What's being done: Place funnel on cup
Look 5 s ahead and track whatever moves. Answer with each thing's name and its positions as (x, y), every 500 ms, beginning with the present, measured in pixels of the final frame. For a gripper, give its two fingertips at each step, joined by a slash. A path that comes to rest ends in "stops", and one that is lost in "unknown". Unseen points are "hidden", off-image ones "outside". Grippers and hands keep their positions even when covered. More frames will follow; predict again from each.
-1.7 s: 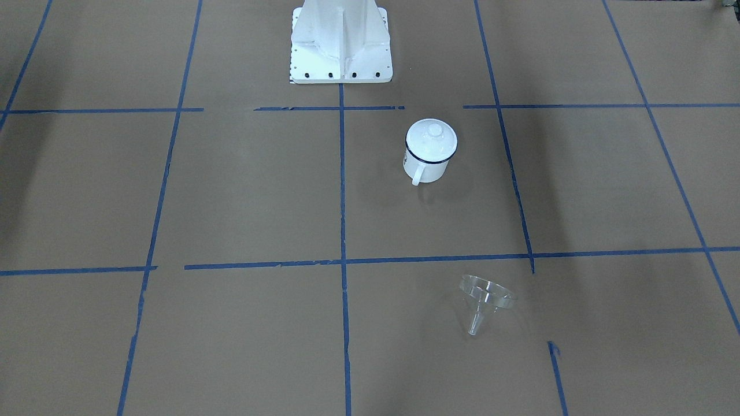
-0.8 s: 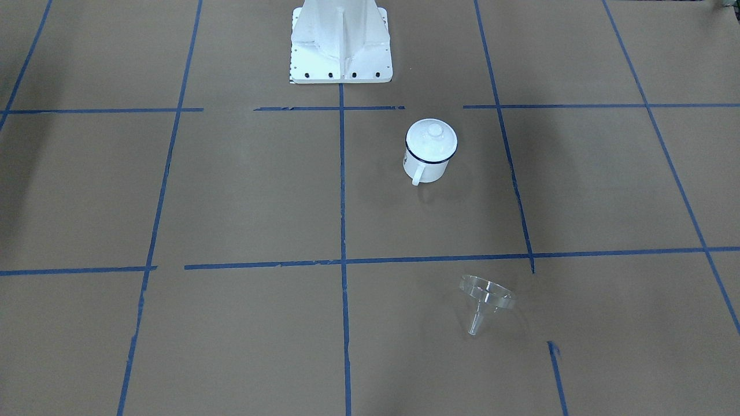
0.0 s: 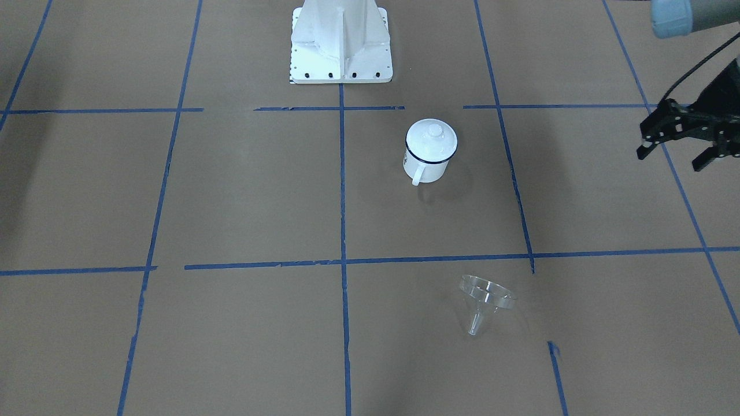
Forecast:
white round lid: (431, 139) (431, 139) (431, 139) (431, 139) (431, 139) (431, 139) (435, 137) (444, 134) (453, 131) (474, 144) (497, 168)
robot's left gripper: (693, 168)/(641, 157) (581, 155)/(534, 146) (515, 143)/(471, 136) (472, 128)/(430, 127) (460, 129)/(423, 130) (453, 131)/(422, 133) (448, 132)/(423, 133) (442, 131)/(427, 131) (455, 118)/(438, 118) (497, 131)/(479, 130) (507, 164)/(491, 162)

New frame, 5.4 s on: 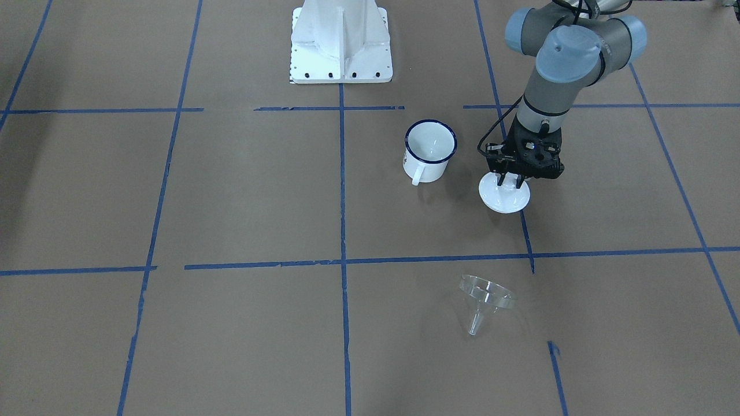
clear funnel: (484, 300) (484, 300) (484, 300) (484, 300) (484, 300) (484, 300) (484, 300) (483, 298) (479, 294) (476, 285) (476, 230)
robot's left gripper: (515, 186)/(500, 183) (514, 188)/(499, 186) (511, 192)/(494, 190) (509, 183)/(474, 177) (505, 186)/(466, 189) (509, 233)/(483, 251) (496, 271)/(480, 295) (487, 283)/(471, 307) (478, 295)/(471, 305) (464, 292)/(462, 294) (463, 241)/(461, 242)

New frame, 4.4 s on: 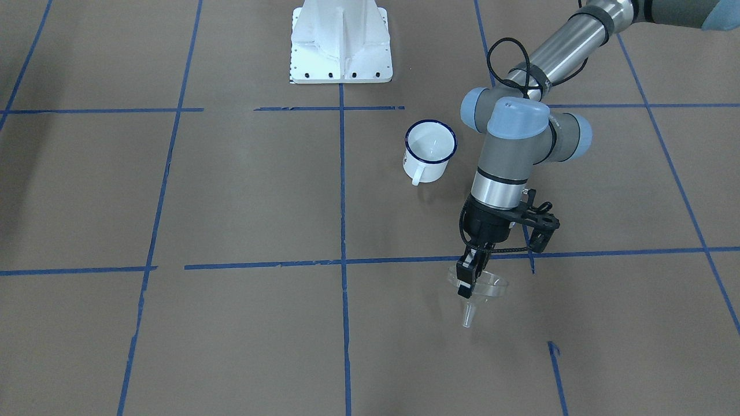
clear funnel: (476, 291) (476, 236) (476, 182) (475, 127) (454, 112) (446, 116) (442, 122) (437, 128) (433, 134) stops
robot's left gripper: (466, 294)/(464, 296) (462, 249)/(460, 250) (479, 181)/(476, 182) (452, 127)/(449, 128) (423, 108)/(420, 109) (423, 117)/(420, 118) (421, 127)/(417, 127) (430, 122)/(401, 128) (433, 111)/(390, 118) (441, 124)/(395, 126) (522, 165)/(472, 160)

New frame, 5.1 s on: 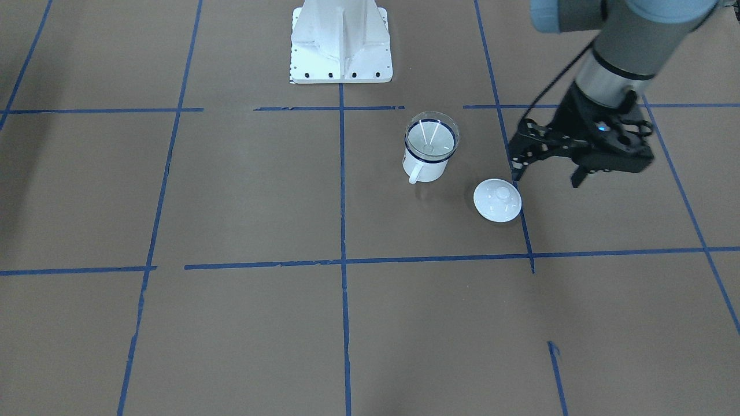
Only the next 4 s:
robot's left gripper: (569, 184)/(516, 177) outside/(708, 197) outside outside stops

